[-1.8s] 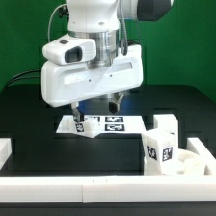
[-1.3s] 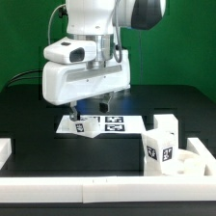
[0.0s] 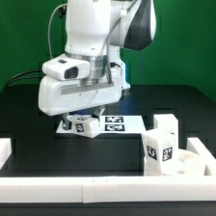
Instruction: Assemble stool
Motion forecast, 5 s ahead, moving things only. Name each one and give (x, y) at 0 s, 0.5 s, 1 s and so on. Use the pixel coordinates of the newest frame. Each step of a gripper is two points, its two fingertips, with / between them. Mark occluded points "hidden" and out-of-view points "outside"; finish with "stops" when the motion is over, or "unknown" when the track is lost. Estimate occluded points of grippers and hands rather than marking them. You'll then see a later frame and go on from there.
white stool leg: (83, 126) (82, 127) (79, 127) (79, 128) (79, 129) (79, 129) (78, 128) (77, 125) (75, 108) (83, 93) (98, 82)
gripper: (68, 129)/(91, 123) (73, 127)/(86, 125) (71, 125)/(86, 126) (68, 124)/(85, 126) (61, 124)/(89, 125) (63, 124)/(89, 126) (66, 128)/(91, 132) (71, 129)/(84, 131) (69, 105)/(84, 105) (74, 100)/(90, 99) (93, 78)/(112, 76)

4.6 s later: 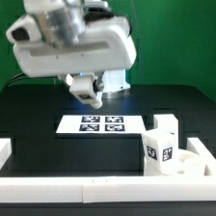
white stool leg: (86, 91) (101, 80) (140, 84) (158, 86) (188, 96) (196, 108) (196, 123) (200, 135) (204, 139) (205, 137) (203, 139)
gripper: (79, 91)/(95, 90) (92, 79)/(112, 77) (126, 76)/(149, 75) (142, 82)/(166, 82) (185, 94)/(208, 94) (186, 102)/(208, 102) (185, 119)/(207, 120) (189, 131)/(211, 132) (195, 137)/outside (195, 131)/outside (193, 134)/(214, 135)

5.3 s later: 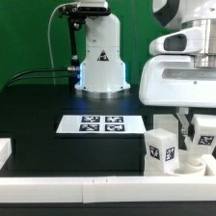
white stool leg: (202, 140) (201, 143) (202, 144) (201, 145) (199, 146) (191, 147) (187, 148) (182, 149) (178, 151) stops
white stool leg: (162, 152) (161, 152) (162, 152) (163, 152) (162, 152) (156, 153) (153, 153) (150, 152) (147, 152) stops
white stool leg: (166, 134) (163, 134) (163, 134) (163, 134) (162, 134) (159, 134) stops
round white stool seat: (175, 166) (174, 166) (174, 166) (175, 166) (174, 166) (170, 167) (168, 167) (166, 167) stops
gripper: (193, 136)/(214, 137) (191, 138)/(212, 139) (194, 142)/(214, 143) (194, 141)/(214, 142) (184, 141)/outside (175, 135)/outside (169, 129)/(203, 133) (183, 131)/(184, 131) (183, 130)/(184, 130) (163, 121)/(197, 125) (152, 118)/(199, 123)

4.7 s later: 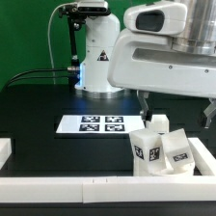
gripper: (151, 120)/(197, 125) (152, 119)/(199, 123) (156, 119)/(205, 122) (153, 131)/(201, 135) (157, 139)/(204, 145) (151, 140)/(198, 145) (155, 138)/(202, 145) (148, 131)/(195, 137) (132, 120)/(178, 127) (150, 114)/(196, 122) (148, 116)/(193, 124)

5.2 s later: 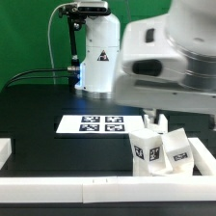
gripper: (160, 122)/(206, 126) (171, 119)/outside (165, 121)/(212, 123) (163, 121)/(210, 123) (166, 130)/(214, 128) (162, 138)/(210, 136) (161, 140)/(209, 138) (162, 145)/(212, 142) (164, 142)/(212, 138) (152, 139)/(199, 134) (154, 138)/(200, 134)

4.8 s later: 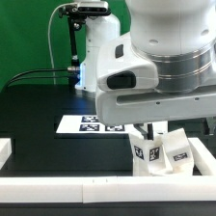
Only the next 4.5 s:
white stool leg: (178, 150) (176, 149) (174, 148) (179, 148) (178, 147) (180, 146) (184, 147) (194, 149) (197, 150) (197, 141)
white stool leg: (147, 151) (146, 150) (144, 149) (147, 147) (136, 151) (141, 147) (145, 148) (151, 148) (153, 147) (161, 149)
white stool leg: (156, 134) hidden hidden hidden (154, 135) (157, 134) (161, 135) (173, 135) (176, 134) (164, 133)
round white stool seat: (163, 166) (163, 165) (163, 165) (162, 164) (156, 166) (158, 163) (162, 164) (173, 165) (175, 165) (174, 163)
gripper: (154, 138)/(201, 133) (153, 145)/(199, 141) (157, 148)/(202, 145) (161, 152)/(197, 149) (167, 148)/(191, 146) (168, 144)/(191, 143) (174, 149)/(198, 147) (185, 150)/(210, 148) (187, 152)/(212, 150) (191, 140)/(214, 138)

